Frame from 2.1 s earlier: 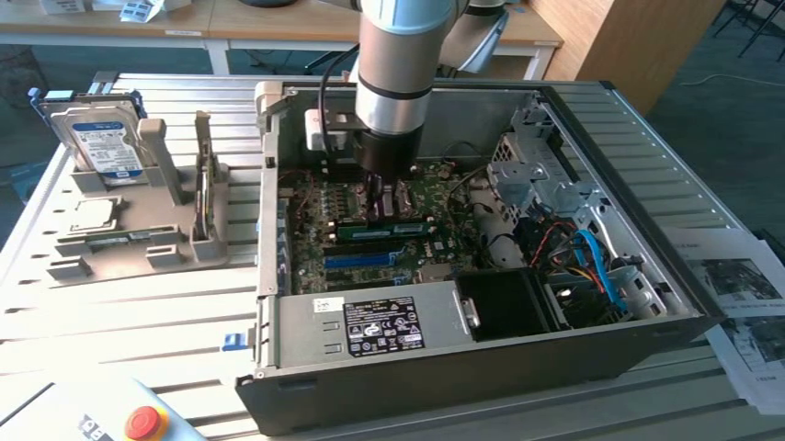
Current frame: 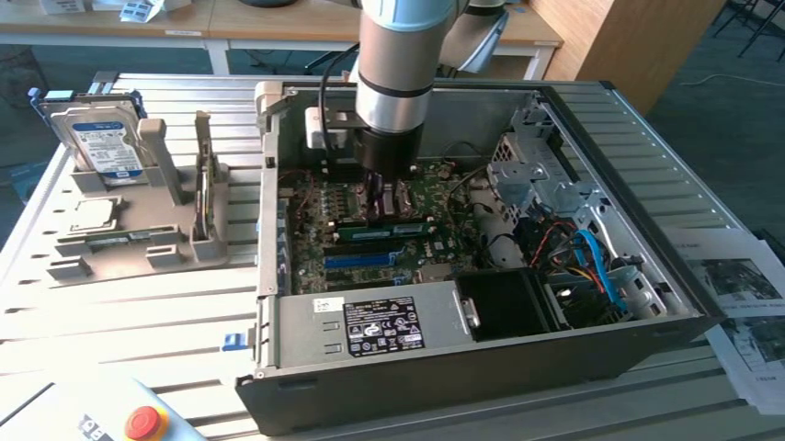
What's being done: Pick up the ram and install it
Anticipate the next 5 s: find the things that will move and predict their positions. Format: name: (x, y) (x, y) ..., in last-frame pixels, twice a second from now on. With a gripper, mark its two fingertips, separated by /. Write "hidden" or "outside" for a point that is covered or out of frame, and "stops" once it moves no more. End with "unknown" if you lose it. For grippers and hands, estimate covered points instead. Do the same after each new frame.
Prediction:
gripper: (372, 226)/(372, 226) (373, 223)/(373, 223) (373, 218)/(373, 218) (374, 213)/(374, 213) (375, 207)/(375, 207) (375, 201)/(375, 201) (376, 195)/(376, 195) (377, 189)/(377, 189) (378, 182)/(378, 182) (379, 176)/(379, 176) (380, 169)/(380, 169)

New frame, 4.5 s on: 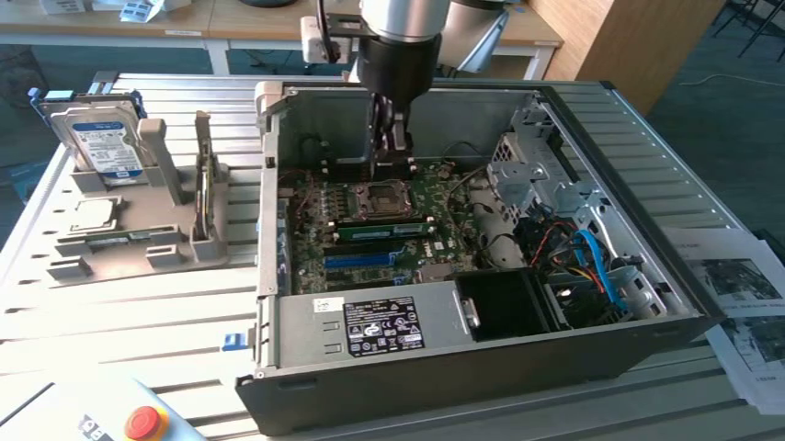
gripper: (379, 176)/(379, 176) (380, 169)/(380, 169) (381, 163)/(381, 163) stops

